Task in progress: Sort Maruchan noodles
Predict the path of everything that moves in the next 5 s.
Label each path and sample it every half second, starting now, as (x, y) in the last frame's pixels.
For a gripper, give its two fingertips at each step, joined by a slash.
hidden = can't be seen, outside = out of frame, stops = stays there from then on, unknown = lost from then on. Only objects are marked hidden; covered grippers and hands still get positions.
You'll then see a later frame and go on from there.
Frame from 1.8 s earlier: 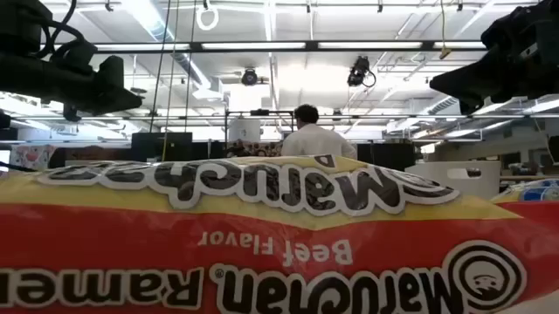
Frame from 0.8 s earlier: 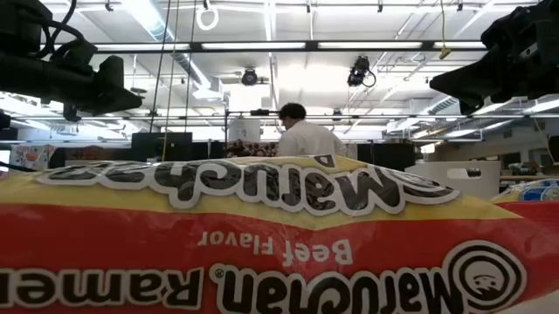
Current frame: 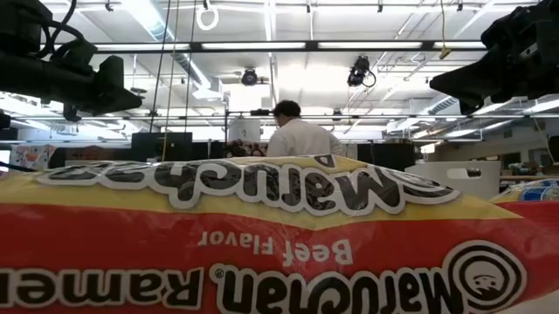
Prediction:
robot's left gripper: (141, 106)/(144, 104) (141, 106)/(144, 104) (141, 106)/(144, 104) (141, 106)/(144, 104) (141, 106)/(144, 104) (141, 106)/(144, 104) (145, 102)/(148, 99) (159, 94)/(160, 89) (195, 72)/(195, 69) (194, 133)/(191, 131) (185, 195)/(171, 197)

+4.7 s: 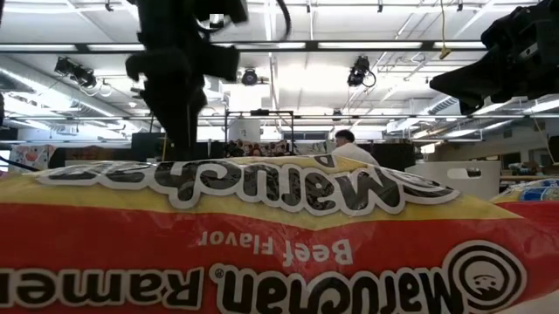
blue and yellow Maruchan noodle packet: hidden hidden hidden hidden hidden hidden (162, 142) (141, 129) (131, 145) (130, 159) (137, 164)
robot's left gripper: (191, 155)/(183, 155) (173, 205)/(156, 208) (139, 193)/(111, 187) (133, 197)/(107, 190) (129, 208)/(107, 201) (112, 206)/(109, 205) (140, 155)/(139, 155) (142, 97)/(141, 97) (133, 136)/(133, 136) (132, 136)/(131, 137) (141, 144)/(141, 144)

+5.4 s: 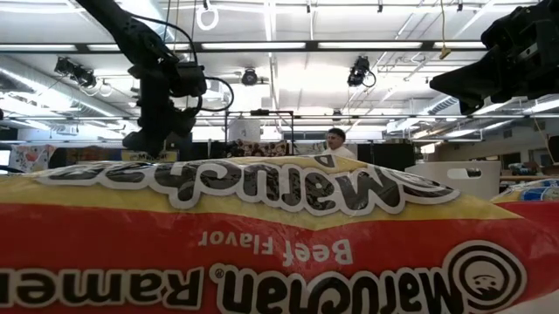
robot's left gripper: (156, 156)/(155, 157) (152, 156)/(151, 157) (151, 154)/(149, 157) (152, 142)/(148, 151) (147, 137)/(144, 150) (179, 132)/(183, 133) (223, 149)/(232, 150) (222, 176)/(229, 178) (224, 191)/(229, 190) (234, 185)/(234, 185) (179, 112)/(179, 112)

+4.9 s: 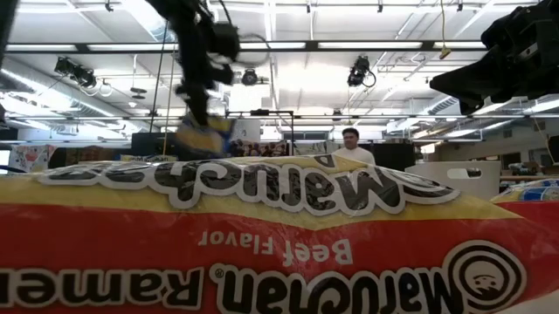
blue and yellow Maruchan noodle packet: (204, 138) (134, 104) (140, 120) (145, 142) (150, 165) (149, 176) stops
robot's left gripper: (201, 125)/(201, 125) (137, 97)/(137, 97) (143, 112)/(143, 112) (142, 160)/(142, 161) (171, 165)/(171, 166) (148, 169)/(150, 171) (138, 146)/(142, 149) (125, 166)/(131, 167) (122, 183)/(126, 184) (119, 184)/(135, 185) (134, 185)/(149, 184)

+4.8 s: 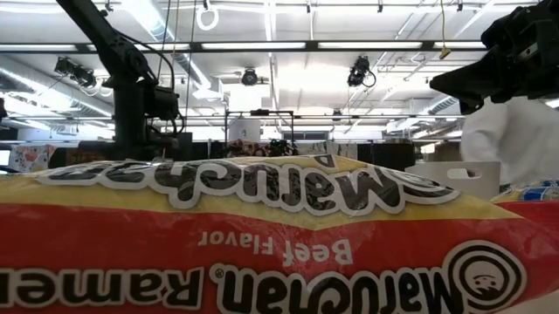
robot's left gripper: (125, 187)/(141, 186) (136, 183)/(153, 182) (128, 180)/(150, 181) (133, 154)/(153, 154) (119, 169)/(140, 171) (115, 179)/(138, 180) (116, 191)/(140, 193) (126, 189)/(148, 192) (140, 194)/(163, 194) (147, 193)/(169, 192) (145, 190)/(167, 191)

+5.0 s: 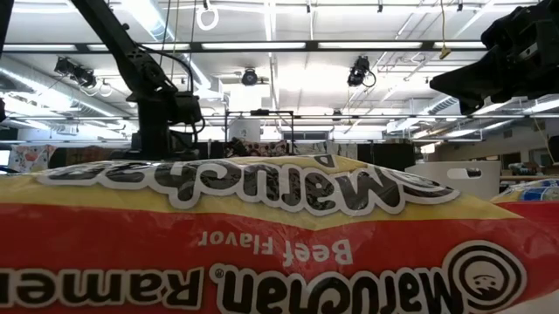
robot's left gripper: (145, 190)/(167, 191) (139, 187)/(161, 190) (123, 184)/(147, 191) (116, 179)/(140, 185) (115, 151)/(136, 154) (203, 105)/(222, 91) (297, 134)/(320, 124) (336, 163)/(361, 165) (341, 180)/(363, 192) (340, 186)/(341, 186) (349, 177)/(349, 177)

